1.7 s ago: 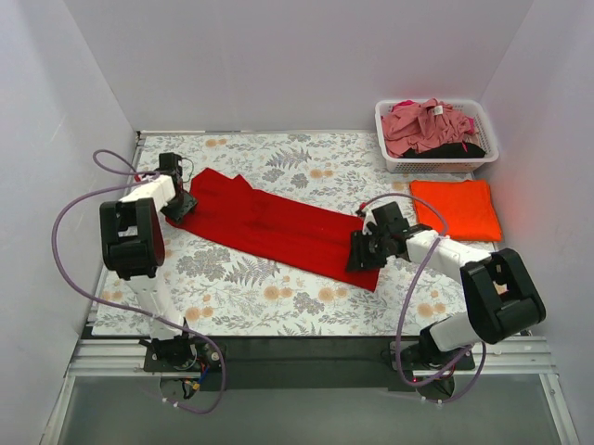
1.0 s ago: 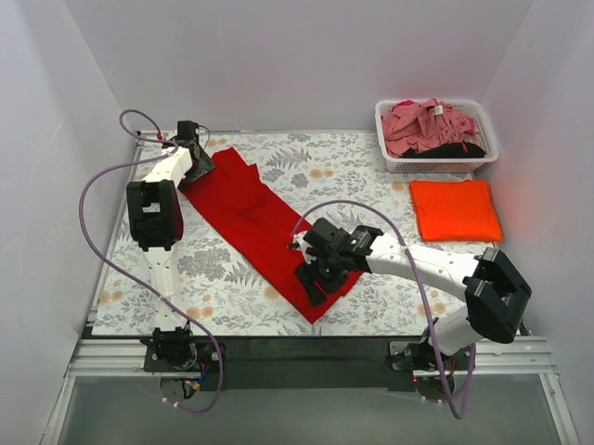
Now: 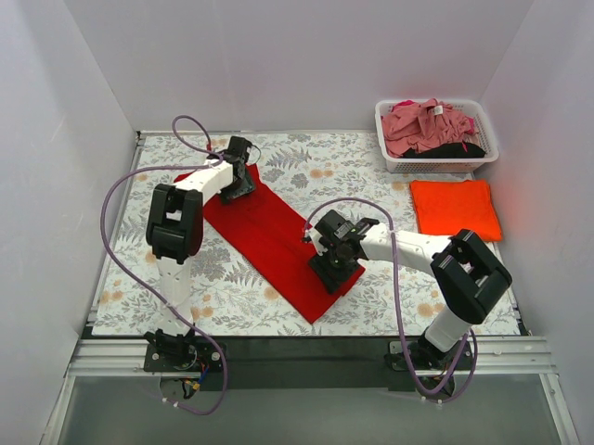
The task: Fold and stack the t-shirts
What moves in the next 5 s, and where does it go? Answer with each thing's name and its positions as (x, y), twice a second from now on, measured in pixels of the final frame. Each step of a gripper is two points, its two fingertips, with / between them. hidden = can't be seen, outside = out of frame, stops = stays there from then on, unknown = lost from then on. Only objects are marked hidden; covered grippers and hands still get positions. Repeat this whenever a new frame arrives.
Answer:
red t-shirt: (267, 235) (279, 226) (288, 219) (288, 219) (288, 219) (288, 219) (288, 219) (288, 219) (288, 219) (288, 221) (285, 204)
robot's left gripper: (231, 201)/(245, 194) (256, 183)/(272, 178) (273, 173)/(292, 168) (271, 161)/(295, 155) (242, 221)/(267, 210) (256, 283)/(276, 273) (258, 301)/(278, 292) (263, 305)/(277, 299) (272, 306)/(272, 306) (271, 302)/(271, 302) (258, 227)/(258, 227)
robot's right gripper: (327, 293)/(340, 281) (311, 305)/(323, 294) (302, 305)/(316, 295) (310, 266)/(331, 256) (337, 281)/(360, 279) (334, 280)/(347, 280) (335, 291)/(342, 291) (339, 293)/(339, 293) (339, 293)/(339, 293) (338, 282)/(338, 282) (315, 209)/(315, 209)

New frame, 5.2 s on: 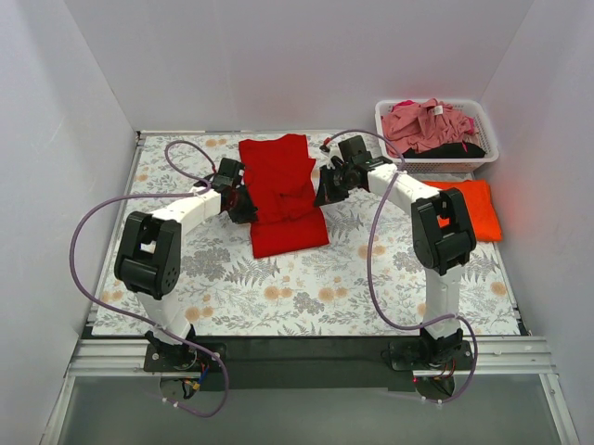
red t-shirt: (283, 196) (282, 192) (280, 191) (279, 190) (279, 190) (280, 196) (281, 218) stops
robot's left gripper: (257, 218)/(257, 218) (253, 200)/(253, 200) (252, 203)/(253, 203) (239, 196)/(257, 188) (273, 233)/(275, 232) (279, 238)/(281, 238) (277, 264)/(283, 261) (267, 265)/(267, 265) (268, 274)/(268, 274) (266, 273)/(269, 271) (249, 218)/(249, 218)
robot's right gripper: (315, 204)/(315, 204) (316, 191)/(316, 191) (313, 196)/(314, 196) (312, 188)/(321, 186) (292, 207)/(293, 207) (289, 184)/(291, 184) (297, 179)/(302, 176) (268, 233)/(269, 233) (263, 233)/(263, 233) (280, 182)/(282, 181) (291, 185)/(293, 184)

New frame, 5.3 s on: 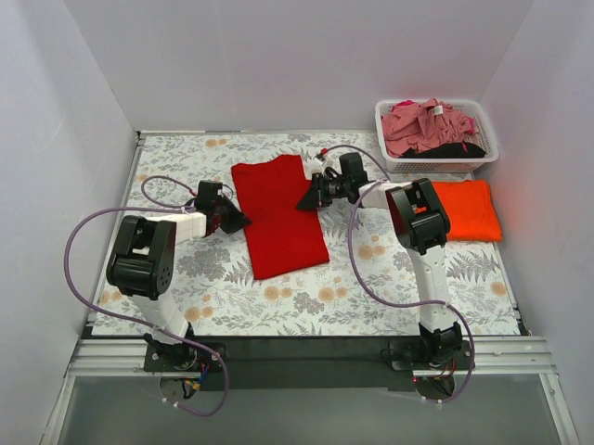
robot's left gripper: (250, 221)/(250, 221) (247, 207)/(250, 203) (268, 257)/(270, 256) (257, 269)/(257, 269) (246, 269)/(262, 258) (253, 272)/(267, 267) (253, 276)/(266, 272) (264, 273)/(264, 273) (264, 273)/(264, 273) (265, 274)/(265, 274) (264, 278)/(264, 278)
robot's right gripper: (297, 206)/(299, 206) (312, 202)/(313, 202) (303, 246)/(305, 246) (319, 258)/(320, 258) (322, 251)/(334, 249) (330, 265)/(349, 260) (330, 267)/(349, 261) (328, 267)/(346, 261) (324, 259)/(335, 257) (323, 260)/(333, 257) (324, 260)/(324, 260)

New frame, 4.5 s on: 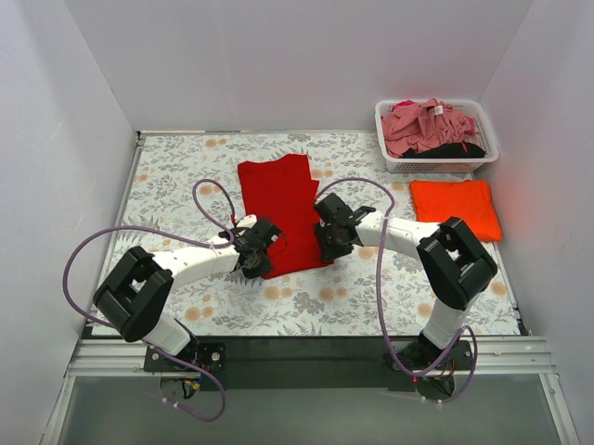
red t-shirt: (284, 216) (280, 219) (287, 230) (294, 242) (294, 241) (292, 237) (291, 235) (291, 235) (291, 234) (290, 231) (289, 228)
robot's left gripper: (265, 274)/(265, 274) (264, 278)/(264, 278) (277, 324)/(277, 324) (277, 299)/(277, 299) (262, 263)/(262, 263) (252, 238)/(252, 238) (250, 231)/(250, 231) (236, 233)/(254, 224) (253, 237)/(261, 234) (256, 214)/(260, 212) (257, 204)/(269, 198)
robot's right gripper: (323, 260)/(333, 257) (324, 260)/(324, 260) (348, 305)/(348, 305) (343, 262)/(343, 262) (325, 225)/(325, 225) (316, 210)/(316, 210) (312, 206)/(312, 206) (309, 207)/(318, 204) (302, 206)/(310, 202) (289, 203)/(294, 201) (300, 198)/(305, 199)

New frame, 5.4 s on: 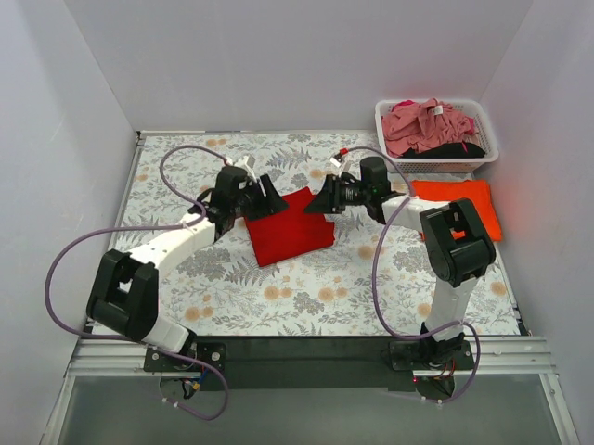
robot's left gripper: (274, 209)/(286, 205) (266, 252)/(267, 251) (249, 203)/(252, 200) (249, 205)/(251, 203) (233, 193)/(250, 183) (304, 225)/(323, 233) (328, 239)/(336, 246) (329, 242)/(329, 242) (322, 242)/(322, 242) (324, 245)/(324, 245) (329, 246)/(329, 246)
robot's right gripper: (304, 210)/(308, 211) (313, 233)/(317, 235) (303, 185)/(307, 187) (301, 191)/(305, 194) (317, 184)/(327, 186) (359, 226)/(383, 229) (370, 239)/(396, 245) (365, 237)/(389, 244) (340, 234)/(359, 245) (307, 229)/(324, 241) (299, 236)/(307, 241)

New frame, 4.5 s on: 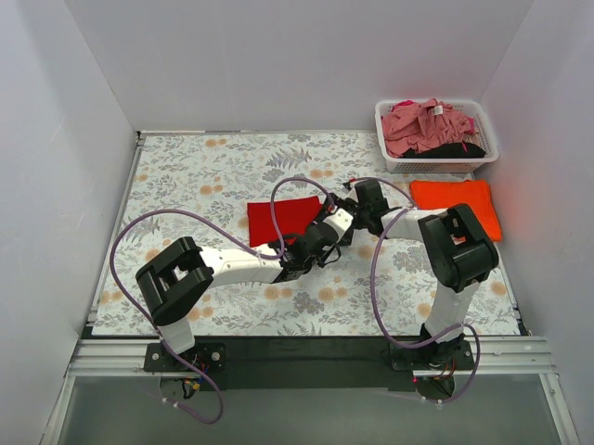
red t-shirt: (288, 229) (289, 232) (306, 235) (360, 224) (394, 215) (409, 210) (424, 204) (435, 201) (441, 202) (443, 206) (447, 210)
robot's left gripper: (324, 245)/(324, 245) (329, 246)/(329, 246) (319, 222)/(343, 233) (213, 215)/(242, 205) (202, 229)/(231, 217) stops
robot's right gripper: (306, 229)/(322, 241) (300, 237)/(307, 241) (326, 239)/(327, 239) (381, 226)/(382, 226) (416, 213)/(417, 213) (433, 205)/(434, 204) (437, 192)/(438, 192) (446, 192)/(448, 191) (461, 197)/(462, 197) (466, 205)/(467, 205) (470, 214)/(471, 214)

